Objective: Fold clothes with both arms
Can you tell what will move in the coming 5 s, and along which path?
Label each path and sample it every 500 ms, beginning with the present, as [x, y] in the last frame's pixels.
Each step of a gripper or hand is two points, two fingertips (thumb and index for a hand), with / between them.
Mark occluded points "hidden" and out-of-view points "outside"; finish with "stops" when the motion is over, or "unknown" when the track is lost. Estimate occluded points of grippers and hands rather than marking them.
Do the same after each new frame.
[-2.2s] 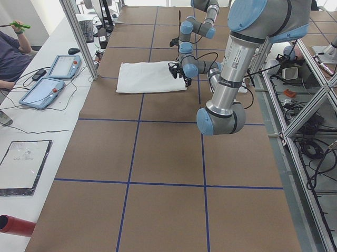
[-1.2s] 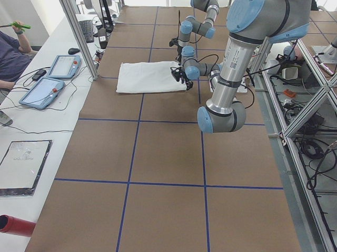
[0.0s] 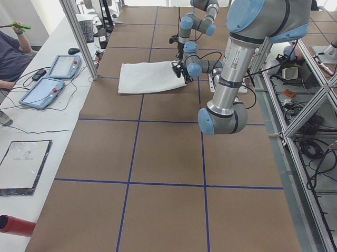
white cloth garment: [152, 77] [160, 78] [168, 79] [169, 80] [165, 81] [161, 82] [159, 82] [157, 83] stops
robot's left gripper: [186, 83]/[186, 83] [196, 76]/[196, 76] [206, 73]/[206, 72] [200, 71]/[200, 70] [182, 69]/[182, 69] [168, 72]/[168, 72] [157, 75]/[156, 75] [152, 76]/[152, 75] [148, 77]/[147, 75] [141, 83]/[137, 74] [136, 89]/[134, 79]
robot's right gripper: [180, 63]/[181, 63] [190, 59]/[190, 59] [200, 56]/[200, 56] [192, 53]/[192, 53] [179, 53]/[179, 52] [168, 55]/[168, 55] [161, 56]/[161, 56] [154, 61]/[154, 61] [150, 61]/[151, 60] [146, 60]/[151, 56] [151, 63]/[156, 58]

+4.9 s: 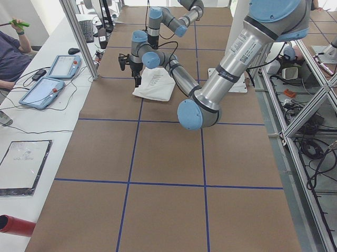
green-handled reacher tool: [17, 24] [17, 24] [17, 24] [17, 24] [17, 24] [17, 23] [17, 23] [17, 23] [17, 23] [14, 21] [8, 20]
person's hand: [15, 20]/[12, 23] [15, 21]/[12, 23] [15, 21]/[12, 23] [15, 21]/[12, 23] [15, 21]/[12, 23] [15, 20]/[12, 22] [15, 20]/[12, 22] [15, 20]/[12, 22] [15, 19]/[12, 22] [12, 19]/[9, 22] [8, 19]/[5, 21]
robot's left gripper: [137, 87]/[134, 77] [134, 93]/[133, 83] [134, 95]/[133, 84] [134, 96]/[133, 86] [134, 97]/[133, 87] [134, 98]/[133, 88] [134, 97]/[132, 87] [133, 95]/[132, 84] [133, 93]/[132, 82] [133, 92]/[132, 82] [131, 91]/[131, 80]
robot's right gripper: [149, 61]/[154, 56] [159, 71]/[162, 65] [169, 78]/[166, 70] [174, 82]/[170, 75] [175, 85]/[171, 79] [172, 82]/[172, 82] [162, 76]/[162, 76] [150, 68]/[150, 67] [145, 65]/[145, 65] [143, 66]/[141, 61] [138, 55]/[136, 47]

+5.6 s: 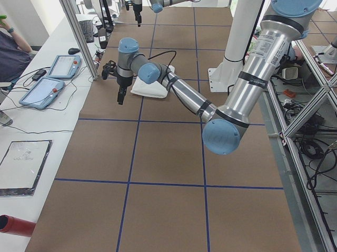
robot's left gripper: [121, 104]/[125, 93] [122, 136]/[130, 123] [125, 153]/[132, 138] [126, 164]/[132, 148] [134, 180]/[140, 163] [143, 191]/[149, 172] [144, 191]/[150, 172] [144, 188]/[150, 170] [146, 187]/[151, 169] [147, 188]/[152, 170] [148, 189]/[151, 170]
robot's right gripper: [140, 27]/[138, 22] [152, 11]/[150, 7] [162, 7]/[160, 2] [165, 7]/[164, 2] [166, 8]/[167, 4] stops

